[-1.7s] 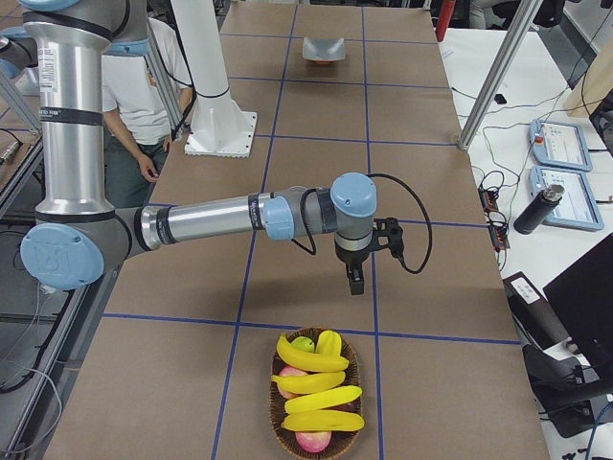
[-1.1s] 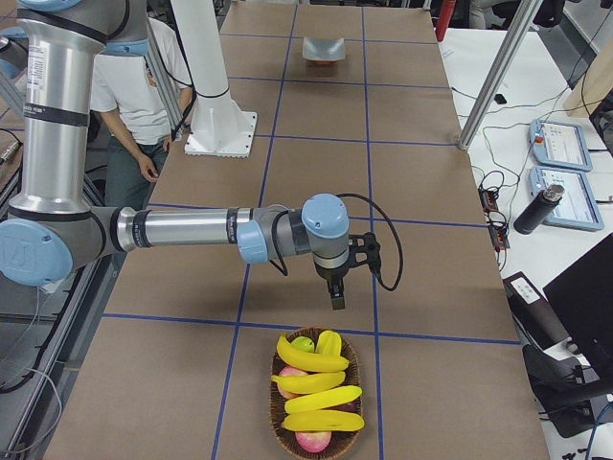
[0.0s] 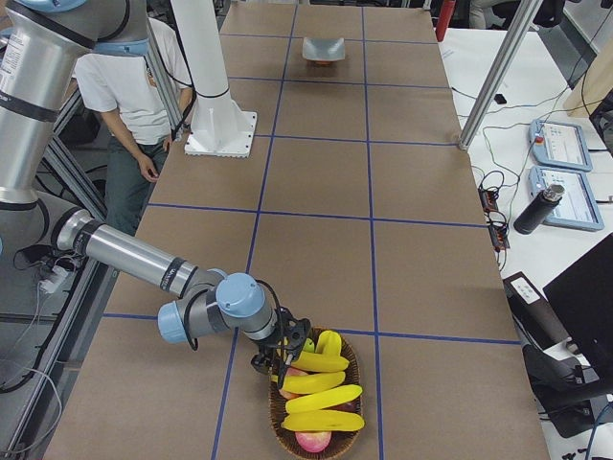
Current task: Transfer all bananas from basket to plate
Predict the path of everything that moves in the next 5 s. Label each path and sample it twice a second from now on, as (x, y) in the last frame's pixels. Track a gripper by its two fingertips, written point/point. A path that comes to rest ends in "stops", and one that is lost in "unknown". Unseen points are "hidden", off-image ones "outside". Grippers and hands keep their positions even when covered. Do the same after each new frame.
curved yellow banana: (310, 359) (310, 359) (310, 359) (313, 356) (317, 351) (321, 340) (331, 307) (351, 242) (372, 177) (376, 129) (359, 106)
robot's left gripper: outside/(339, 6) outside/(339, 6) outside/(339, 6) outside/(339, 6) outside/(339, 5) outside/(339, 5) outside/(344, 4) (358, 8)/(361, 13) (360, 39)/(367, 42) (354, 58)/(362, 61) (355, 80)/(365, 81)
robot's right gripper: (288, 334)/(275, 365) (296, 333)/(279, 362) (292, 336)/(276, 364) (289, 341)/(276, 364) (289, 344)/(280, 359) (296, 332)/(289, 346) (306, 300)/(300, 315) (344, 244)/(341, 259) (369, 163)/(366, 175) (356, 117)/(352, 127) (340, 101)/(336, 110)

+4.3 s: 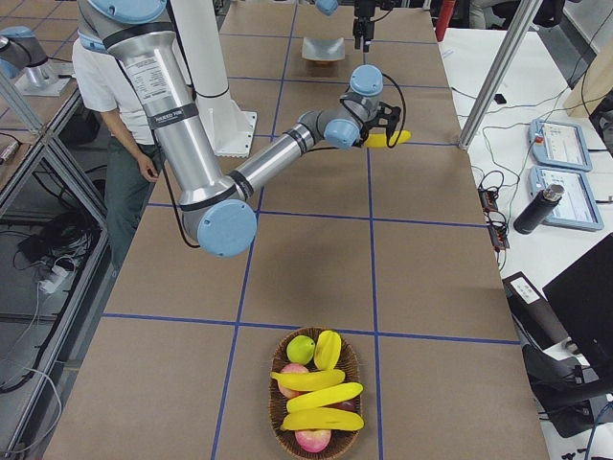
curved yellow banana: (383, 140) (366, 116) (354, 102) (346, 96) (343, 95) (341, 93) (340, 93) (339, 92) (340, 89) (342, 76) (336, 64)
robot's left gripper: (356, 50)/(364, 53) (354, 72)/(363, 74) (356, 82)/(367, 84) (354, 86)/(366, 88) (352, 88)/(364, 90) (352, 89)/(364, 90) (350, 92)/(360, 93) (351, 93)/(357, 94) (351, 91)/(357, 92) (350, 75)/(354, 76) (340, 50)/(343, 53)
robot's right gripper: (364, 134)/(360, 145) (346, 105)/(342, 115) (333, 97)/(330, 107) (328, 93)/(325, 102) (328, 92)/(326, 101) (325, 91)/(322, 100) (323, 92)/(321, 101) (323, 91)/(320, 101) (322, 84)/(317, 103) (322, 99)/(316, 119) (325, 115)/(318, 133)

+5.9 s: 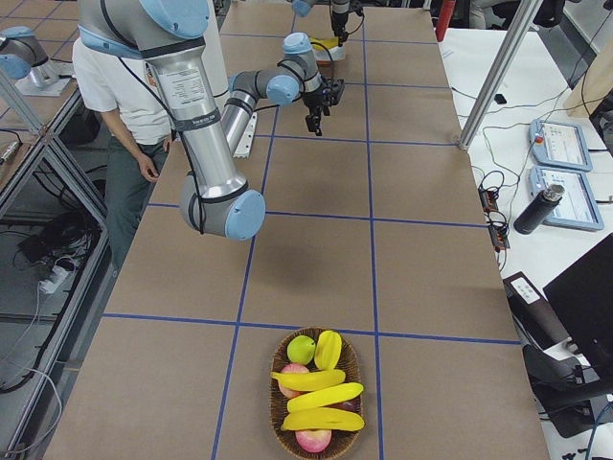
short yellow banana: (309, 380) (309, 380) (309, 380) (309, 380) (309, 380) (309, 380) (309, 380) (309, 380) (309, 380) (311, 377) (324, 355)
robot's left gripper: (334, 41)/(338, 46) (336, 38)/(339, 44) (337, 38)/(340, 44) (337, 32)/(342, 44) stops
robot's right gripper: (327, 117)/(320, 135) (328, 119)/(320, 137) (328, 119)/(321, 137) (328, 118)/(321, 137) (335, 134)/(327, 153) (336, 194)/(334, 214) (327, 270)/(325, 298) (298, 339)/(291, 374) (288, 356)/(277, 392) (287, 372)/(283, 387) (299, 349)/(296, 363)

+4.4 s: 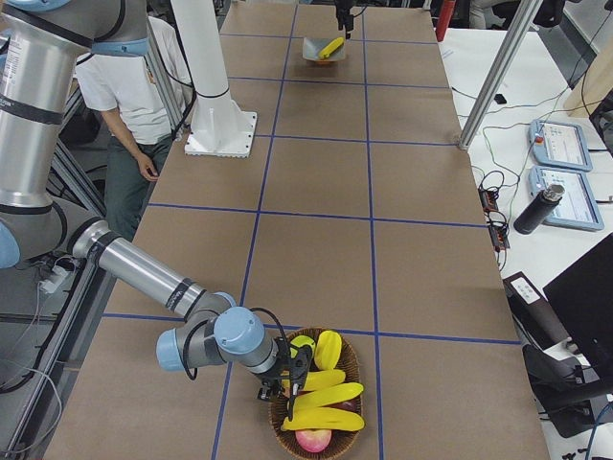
short yellow banana: (309, 380) (322, 361) (335, 292) (348, 216) (361, 140) (360, 117) (356, 103) (352, 89) (351, 86) (350, 72) (350, 52)
robot's left gripper: (339, 31)/(345, 39) (339, 30)/(345, 38) (341, 31)/(347, 38) (349, 38)/(359, 43) (350, 64)/(365, 68) (352, 79)/(370, 83) (354, 83)/(372, 87) (356, 86)/(370, 89) (359, 88)/(367, 89) (361, 79)/(369, 80) (360, 53)/(366, 54)
robot's right gripper: (288, 368)/(282, 391) (297, 356)/(293, 371) (315, 302)/(313, 315) (346, 197)/(344, 208) (348, 130)/(346, 140) (338, 96)/(336, 105) (333, 87)/(331, 95) (333, 82)/(331, 91) (334, 81)/(331, 94) (342, 104)/(335, 128) (353, 152)/(346, 176)

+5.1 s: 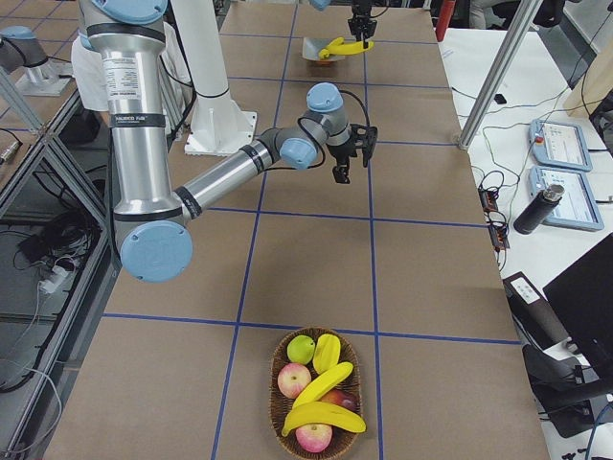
short yellow banana: (350, 48) (338, 38) (326, 27) (322, 31) (320, 38) (318, 45) stops
robot's left gripper: (358, 47)/(363, 48) (345, 29)/(349, 33) (335, 20)/(339, 25) (332, 23)/(337, 28) (326, 30)/(331, 34) (321, 35)/(327, 39) (317, 29)/(331, 39) (332, 35)/(347, 44) (345, 41)/(361, 47) (348, 45)/(364, 51) (348, 46)/(364, 51)
robot's right gripper: (354, 158)/(348, 182) (357, 173)/(351, 197) (359, 176)/(353, 200) (359, 175)/(353, 199) (359, 174)/(353, 199) (358, 175)/(352, 200) (358, 175)/(352, 200) (360, 219)/(357, 246) (345, 295)/(347, 329) (316, 359)/(317, 396) (302, 382)/(301, 418)

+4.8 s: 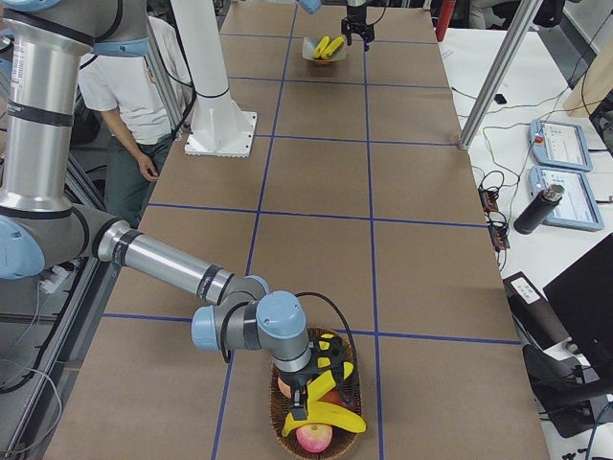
large yellow banana: (324, 415) (324, 415) (324, 415) (326, 416) (330, 418) (347, 398) (366, 362) (381, 277) (375, 202) (367, 133) (357, 105)
robot's left gripper: (348, 46)/(364, 51) (348, 46)/(364, 51) (348, 46)/(364, 51) (348, 46)/(363, 51) (347, 45)/(363, 50) (347, 46)/(363, 51) (348, 51)/(364, 55) (350, 59)/(365, 62) (356, 71)/(372, 71) (362, 82)/(381, 79) (361, 86)/(381, 81)
robot's right gripper: (305, 377)/(305, 414) (298, 390)/(297, 425) (297, 398)/(296, 431) (298, 403)/(298, 434) (299, 410)/(299, 426) (314, 395)/(315, 411) (334, 358)/(336, 374) (354, 268)/(357, 282) (360, 183)/(362, 195) (342, 124)/(343, 134) (332, 100)/(333, 110)

